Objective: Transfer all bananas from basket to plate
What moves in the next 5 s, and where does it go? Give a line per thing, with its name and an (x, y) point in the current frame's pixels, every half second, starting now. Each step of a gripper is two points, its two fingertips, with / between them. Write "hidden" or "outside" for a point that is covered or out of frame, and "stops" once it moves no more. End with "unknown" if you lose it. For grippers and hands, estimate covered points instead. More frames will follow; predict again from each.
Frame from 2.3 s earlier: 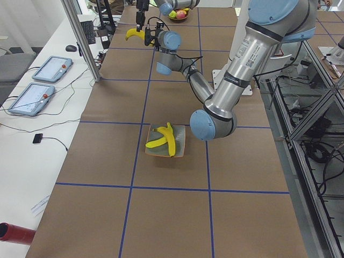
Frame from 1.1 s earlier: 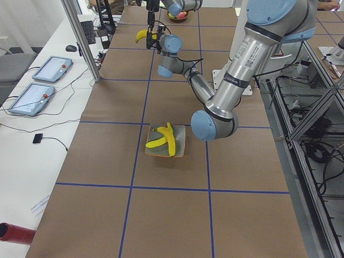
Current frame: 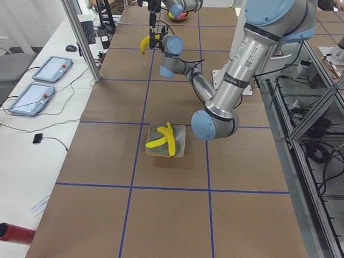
yellow banana: (146, 42) (151, 61) (157, 80) (162, 98) (164, 115) (163, 122) (162, 126) (165, 128) (168, 131) (170, 135) (172, 138)
robot's left gripper: (161, 42)/(161, 36) (163, 51)/(163, 44) (165, 81)/(166, 75) (171, 104)/(175, 99) (171, 124)/(176, 122) (168, 136)/(174, 134) (168, 137)/(174, 135) (171, 138)/(177, 136) (172, 142)/(178, 141) (172, 144)/(178, 142) (168, 140)/(182, 136)
robot's right gripper: (150, 34)/(151, 35) (148, 28)/(148, 32) (143, 28)/(144, 29) (142, 26)/(142, 25) (144, 23)/(143, 20) stops

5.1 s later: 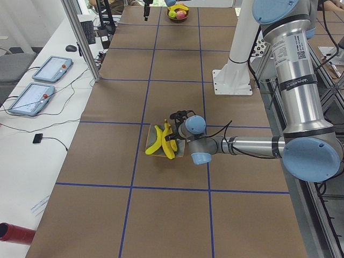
robot's left gripper: (169, 138)/(183, 134) (173, 122)/(185, 113) (168, 115)/(177, 103) (166, 112)/(175, 100) (166, 112)/(175, 100) stops
robot's right gripper: (146, 22)/(145, 18) (148, 18)/(147, 15) (159, 12)/(157, 8) (172, 5)/(169, 1) (178, 6)/(175, 3) (179, 9)/(176, 6) (177, 9)/(175, 7) (177, 10)/(175, 8) (177, 10)/(175, 7) (176, 11)/(175, 9) (173, 9)/(173, 9)

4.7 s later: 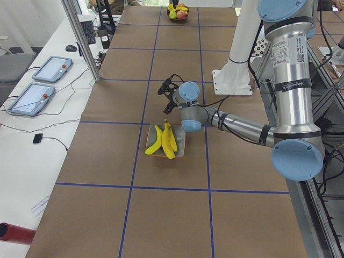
robot's right gripper: (175, 11)/(174, 9) (172, 8)/(172, 8) (170, 10)/(169, 9) (171, 13)/(167, 10) (173, 14)/(169, 11) (174, 14)/(170, 12) (175, 16)/(171, 13) (175, 16)/(172, 14) (173, 15)/(171, 14) (172, 10)/(169, 8) outside

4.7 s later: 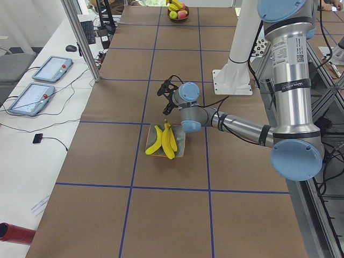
yellow banana: (176, 3) hidden hidden (147, 27) (148, 30) (151, 34) (157, 36) (162, 38) (164, 40) (164, 41) (163, 55)
robot's left gripper: (165, 110)/(174, 98) (165, 112)/(174, 99) (165, 112)/(174, 100) (163, 102)/(170, 89) (158, 77)/(164, 63) (156, 64)/(162, 50) (159, 58)/(166, 44) (166, 56)/(172, 43) (170, 54)/(176, 42) (173, 50)/(176, 44) (174, 60)/(177, 54)
robot's right gripper: (171, 6)/(168, 4) outside (149, 4)/(147, 2) (142, 19)/(141, 17) (142, 30)/(142, 29) (149, 36)/(148, 35) (158, 40)/(156, 40) (160, 39)/(158, 40) (160, 39)/(158, 40) (161, 39)/(158, 40) (157, 34)/(154, 36)

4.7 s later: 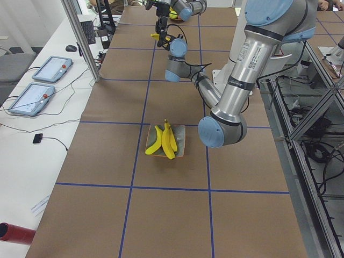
yellow banana: (164, 41) (163, 62) (162, 84) (166, 101) (172, 112) (171, 119) (170, 126) (170, 132) (172, 131) stops
robot's left gripper: (173, 51)/(176, 45) (174, 68)/(177, 62) (168, 97)/(172, 92) (171, 116)/(177, 112) (179, 130)/(186, 128) (178, 139)/(184, 136) (173, 140)/(179, 137) (168, 140)/(180, 135) (153, 141)/(167, 131) (142, 154)/(150, 137) (142, 181)/(148, 163)
robot's right gripper: (160, 37)/(157, 39) (153, 33)/(151, 34) (148, 32)/(146, 31) (148, 29)/(146, 25) (148, 27)/(146, 23) (149, 23)/(146, 18) (148, 19)/(145, 14) (148, 17)/(144, 13) (149, 16)/(146, 12) (153, 12)/(151, 8) (158, 8)/(157, 3)

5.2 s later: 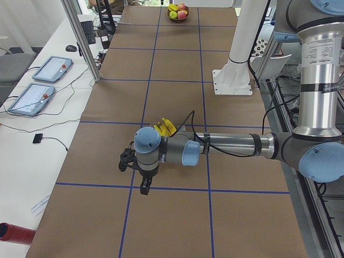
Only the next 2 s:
robot's left gripper: (147, 192)/(152, 172) (151, 197)/(156, 177) (155, 198)/(159, 178) (160, 200)/(164, 180) (165, 204)/(169, 184)
robot's right gripper: (162, 6)/(161, 1) (170, 6)/(168, 1) (171, 3)/outside stops

